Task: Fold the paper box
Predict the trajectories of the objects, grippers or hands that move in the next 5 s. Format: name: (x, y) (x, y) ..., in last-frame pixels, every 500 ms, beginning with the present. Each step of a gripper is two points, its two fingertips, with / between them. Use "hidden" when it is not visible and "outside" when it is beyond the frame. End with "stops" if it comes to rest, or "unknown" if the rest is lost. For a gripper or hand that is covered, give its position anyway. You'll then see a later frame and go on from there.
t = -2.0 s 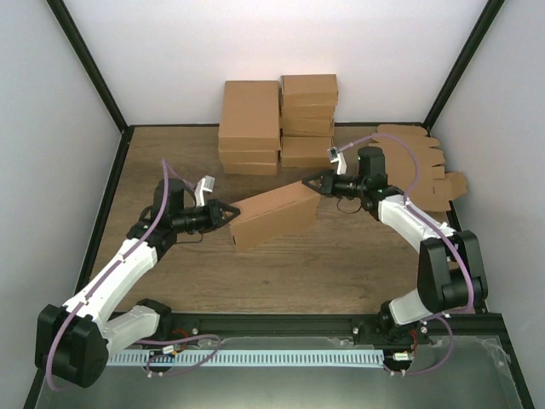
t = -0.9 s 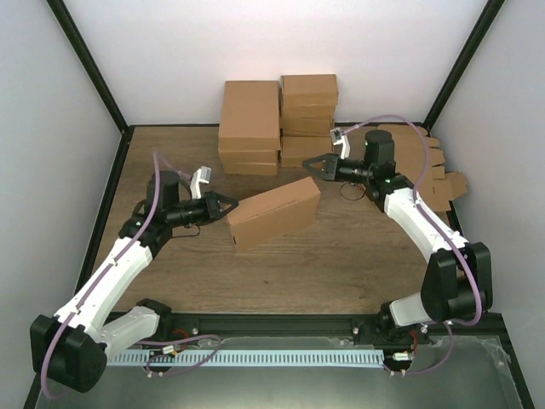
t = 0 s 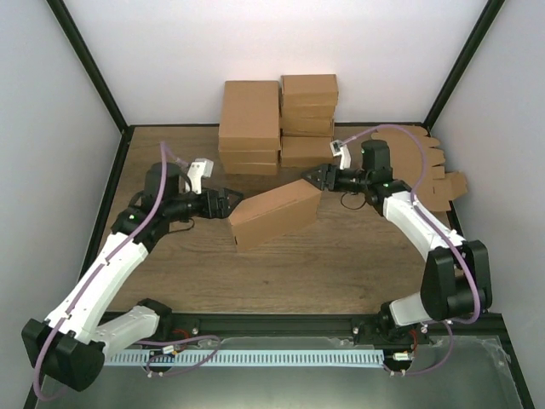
brown cardboard box: (274, 213) (275, 213) (276, 213) (274, 195) (255, 155) (244, 113) (238, 88) (241, 100) (246, 104) stops
robot's left gripper: (219, 194)/(243, 196) (236, 191)/(256, 214) (243, 205)/(255, 223) (241, 200)/(252, 220) (203, 154)/(223, 173) (221, 97)/(236, 112) (243, 100)/(252, 113) (245, 102)/(258, 121) (263, 106)/(283, 125) (263, 101)/(298, 115) (193, 137)/(226, 139)
robot's right gripper: (302, 174)/(313, 176) (306, 171)/(320, 170) (307, 171)/(320, 169) (308, 168)/(325, 170) (319, 150)/(340, 153) (320, 153)/(340, 156) (320, 157)/(339, 160) (319, 157)/(338, 159) (319, 156)/(336, 158) stops

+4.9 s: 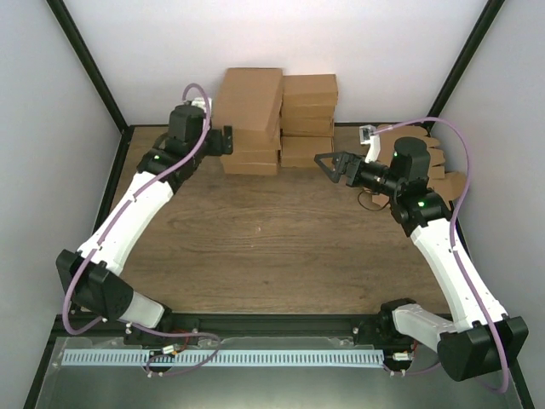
robot's left gripper: (196, 127)/(230, 129) (181, 134)/(211, 137) (197, 123)/(223, 129) (204, 120)/(229, 127) (207, 125)/(231, 133) (209, 125)/(233, 134) (211, 128)/(233, 137) (212, 129)/(235, 137) (216, 121)/(235, 131) (212, 114)/(236, 126) (190, 128)/(220, 134)
robot's right gripper: (316, 157)/(334, 159) (315, 159)/(332, 160) (314, 160)/(331, 160) (313, 139)/(325, 144) (301, 119)/(301, 119) (285, 116)/(285, 116) (276, 117)/(276, 117) (279, 117)/(279, 117) (297, 106)/(298, 105) (304, 128)/(309, 127) (321, 157)/(348, 150)

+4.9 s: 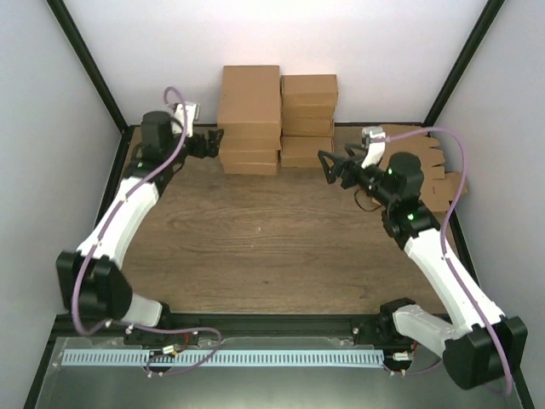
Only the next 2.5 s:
robot's left gripper: (194, 124)/(223, 131) (167, 185)/(198, 183) (149, 191)/(180, 186) (146, 193)/(176, 187) (149, 189)/(179, 185) (149, 188)/(180, 185)
robot's right gripper: (319, 152)/(346, 145) (328, 196)/(357, 187) (352, 194)/(381, 192) (353, 192)/(383, 189) stops

